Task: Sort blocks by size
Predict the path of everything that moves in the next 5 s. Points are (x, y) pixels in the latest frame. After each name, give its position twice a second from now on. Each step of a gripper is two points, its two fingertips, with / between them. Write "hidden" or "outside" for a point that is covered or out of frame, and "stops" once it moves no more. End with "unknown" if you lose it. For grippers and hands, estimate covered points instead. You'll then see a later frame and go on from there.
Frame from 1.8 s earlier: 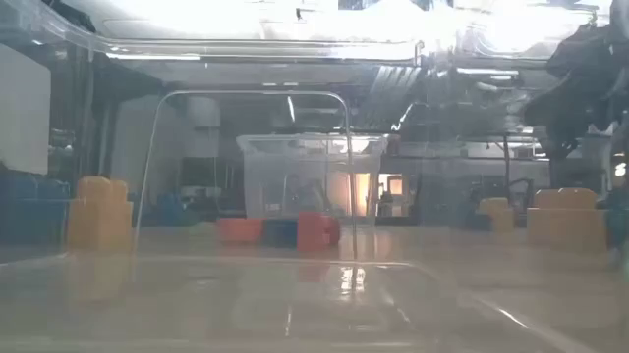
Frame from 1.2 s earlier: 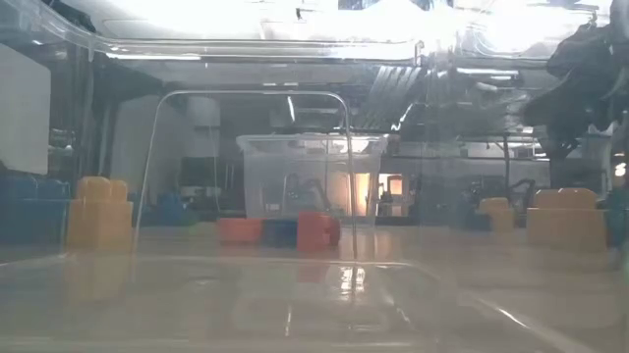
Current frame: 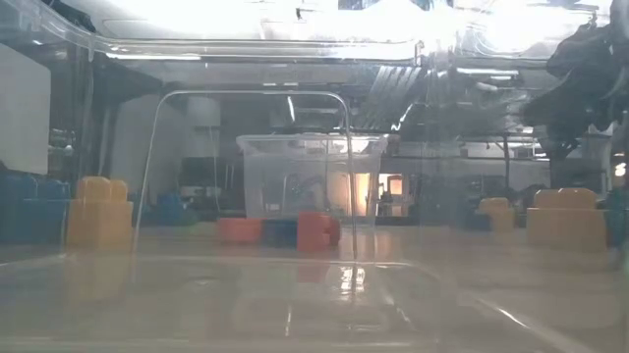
small blue block: (169, 210) (169, 210) (169, 210) (169, 210) (169, 210) (169, 210) (171, 206) (206, 159) (266, 151) (291, 209) (288, 216)
robot's left gripper: (165, 81)/(165, 81) (165, 81)/(165, 81) (161, 43)/(161, 43) (160, 39)/(167, 35) (169, 147)/(192, 146) (166, 196)/(189, 196) (169, 200)/(179, 199) (203, 139)/(209, 138) (279, 96)/(284, 93) (236, 97)/(259, 87) (125, 170)/(158, 172)

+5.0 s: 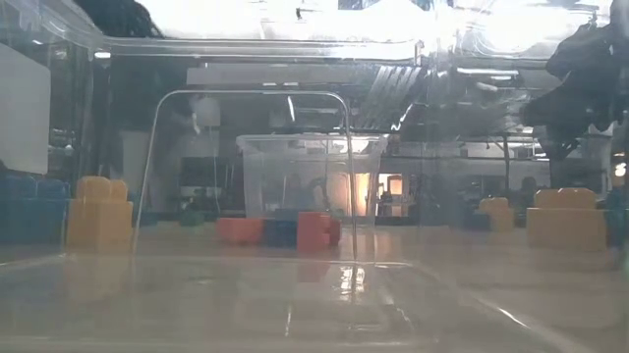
small blue block: (128, 208) (128, 208) (128, 208) (153, 183) (240, 135) (280, 173) (274, 214) stops
large blue block: (32, 211) (32, 211) (32, 211) (32, 211) (32, 211) (32, 211) (32, 211) (32, 211) (32, 210) (31, 209) (51, 182)
robot's left gripper: (125, 170)/(158, 172) (122, 188)/(155, 189) (121, 201)/(143, 203) (139, 181)/(148, 181) (254, 92)/(258, 86) (280, 123)/(296, 109) (185, 113)/(213, 99) (45, 152)/(95, 148) (11, 201)/(72, 199) (10, 198)/(56, 196) (48, 172)/(54, 171)

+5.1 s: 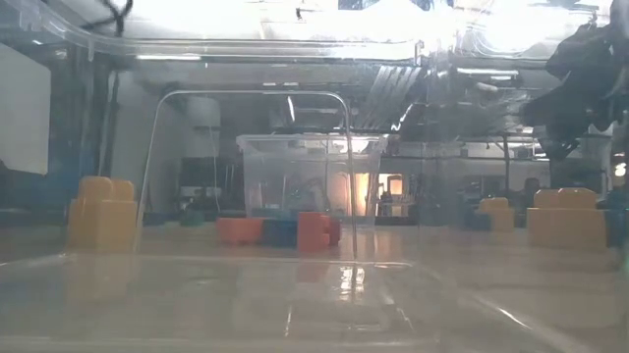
large blue block: (61, 169) (204, 202) (201, 210) (201, 210) (201, 210) (201, 210) (201, 210) (176, 212) (137, 217) stops
robot's left gripper: (64, 150)/(69, 149) (236, 56)/(236, 55) (249, 69)/(250, 68) (154, 147)/(175, 145) (100, 172)/(118, 179) (88, 186)/(101, 199) (105, 200)/(128, 206) (124, 183)/(148, 184) (86, 190)/(123, 191) (104, 200)/(138, 201) (108, 208)/(141, 207)

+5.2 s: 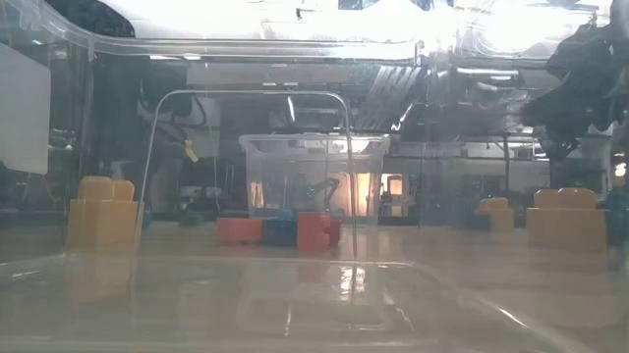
large blue block: (136, 218) (143, 219) (151, 219) (152, 220) (152, 220) (153, 220) (154, 220) (155, 220) (202, 175) (261, 119) (340, 183)
robot's left gripper: (111, 208)/(137, 207) (139, 182)/(151, 181) (163, 151)/(171, 150) (126, 182)/(156, 181) (123, 192)/(161, 191) (133, 192)/(170, 189) (140, 209)/(178, 206) (128, 226)/(166, 229) (152, 195)/(178, 191) (239, 81)/(255, 67) (297, 130)/(322, 110)

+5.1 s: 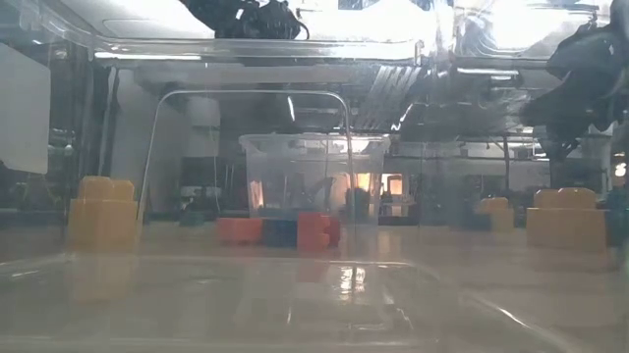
large blue block: (357, 202) (344, 217) (344, 217) (344, 217) (344, 217) (344, 217) (344, 217) (344, 217) hidden hidden hidden
small yellow block: (495, 215) (495, 215) (495, 215) (495, 215) (495, 215) (498, 215) (487, 186) (451, 154) (410, 182) (370, 210) (354, 222)
robot's left gripper: (300, 127)/(325, 104) (274, 62)/(286, 21) (242, 19)/outside (244, 16)/outside (247, 11)/outside stops
robot's right gripper: (512, 118)/(512, 118) (508, 119)/(508, 120) (490, 48)/(490, 48) (496, 140)/(512, 146) (470, 188)/(493, 189) (479, 216)/(502, 213) (488, 216)/(500, 214) (393, 100)/(401, 107) (332, 99)/(348, 120) (411, 81)/(436, 111) (600, 141)/outside

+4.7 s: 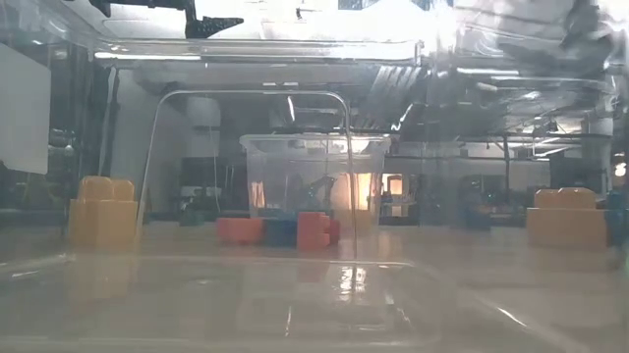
blue block: (614, 216) (614, 216) (614, 216) (608, 198) (515, 153) (357, 139) (311, 205) (312, 213) stops
large yellow block: (567, 220) (567, 220) (567, 220) (560, 220) (554, 220) stops
robot's left gripper: (246, 14)/outside (246, 14)/outside (246, 15)/outside (245, 19)/outside (245, 21)/outside (245, 21)/outside (242, 28)/outside (157, 157)/(190, 158) (141, 186)/(181, 192) (131, 202)/(174, 203) (121, 207)/(160, 209)
robot's right gripper: (545, 101)/(589, 109) (591, 182)/outside (602, 217)/outside outside (540, 109)/(559, 112) (348, 72)/(358, 82) (329, 46)/(346, 71) (341, 26)/(358, 50) (347, 39)/(365, 61) stops

